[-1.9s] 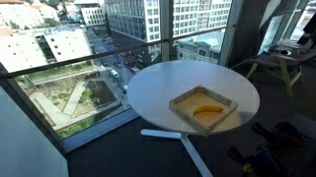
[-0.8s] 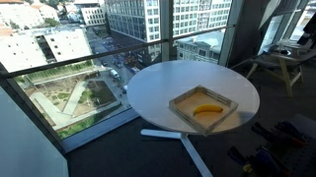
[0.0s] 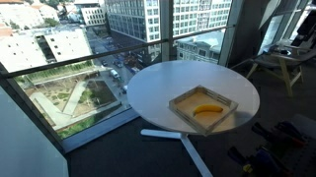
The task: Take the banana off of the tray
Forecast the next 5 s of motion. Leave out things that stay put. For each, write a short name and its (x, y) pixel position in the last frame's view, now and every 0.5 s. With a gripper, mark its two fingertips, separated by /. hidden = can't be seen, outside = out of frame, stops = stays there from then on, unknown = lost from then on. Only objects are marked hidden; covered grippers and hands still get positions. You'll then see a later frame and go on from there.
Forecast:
gripper: (303, 42)/(294, 47) (290, 42)/(283, 46) (278, 41)/(271, 45) (265, 43)/(258, 46) (253, 45)/(246, 49) (244, 46)/(239, 50) (235, 46)/(232, 51) (227, 46)/(228, 52) (223, 45)/(226, 51) (219, 50)/(224, 56) (217, 57)/(222, 64)

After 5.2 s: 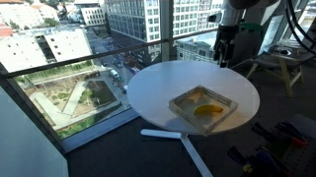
gripper: (217, 61)/(222, 68) (217, 65)/(223, 72) (217, 65)/(223, 72) (215, 66)/(221, 73) (213, 67)/(219, 74) (211, 70)/(216, 78) (208, 74)/(213, 82) (206, 78)/(211, 87) (205, 83)/(210, 91) (204, 86)/(208, 94) (203, 89)/(208, 97)

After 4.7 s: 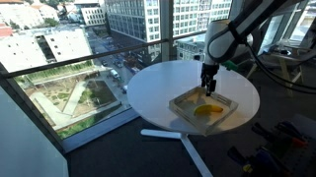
gripper: (204, 87)/(208, 95) (203, 90)/(207, 98) (201, 93)/(205, 101) (202, 95)/(206, 103) (204, 96)/(208, 105) (205, 98)/(209, 106) (204, 98)/(208, 107) (205, 99)/(208, 108) (205, 100)/(208, 109) (205, 102)/(207, 109) (205, 104)/(206, 108)

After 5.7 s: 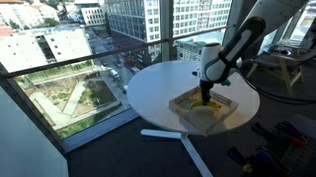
yellow banana: (205, 105) (206, 100) (206, 95) (208, 89) (210, 85) (210, 83) (211, 81) (215, 79) (219, 77) (222, 75) (224, 73)
gripper: (204, 100)/(205, 104) (204, 96)/(205, 100) (205, 91)/(206, 94) (206, 85)/(207, 89) (210, 82)/(209, 85) (212, 81)/(210, 84) (213, 78)/(210, 81) (218, 76)/(214, 79) (223, 75)/(219, 77) (225, 73)/(221, 75) (227, 71)/(223, 73)

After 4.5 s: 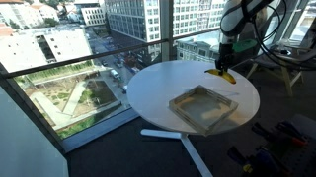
yellow banana: (222, 75) (223, 73) (227, 72) (229, 73) (229, 76) (230, 80) (232, 82) (233, 84) (233, 86) (232, 89) (228, 93)
gripper: (225, 73)/(221, 75) (227, 71)/(223, 73) (231, 71)/(227, 73) (233, 71)/(229, 73) (233, 75)/(229, 77) (234, 78)/(229, 80) (235, 81)/(231, 82) (236, 83)/(232, 85) (236, 86)/(232, 88) (237, 86)/(231, 88) (240, 84)/(230, 88)

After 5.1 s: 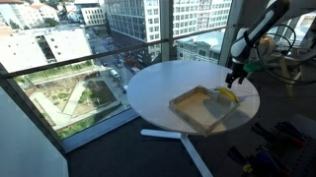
gripper: (240, 84)/(229, 88) (238, 83)/(228, 87) (236, 80)/(226, 84) (235, 77)/(225, 81) (233, 75)/(223, 79) (231, 73)/(220, 77) (229, 70)/(218, 74) (226, 67)/(215, 71) (224, 65)/(214, 69) (224, 62)/(213, 67) (224, 60)/(213, 65)

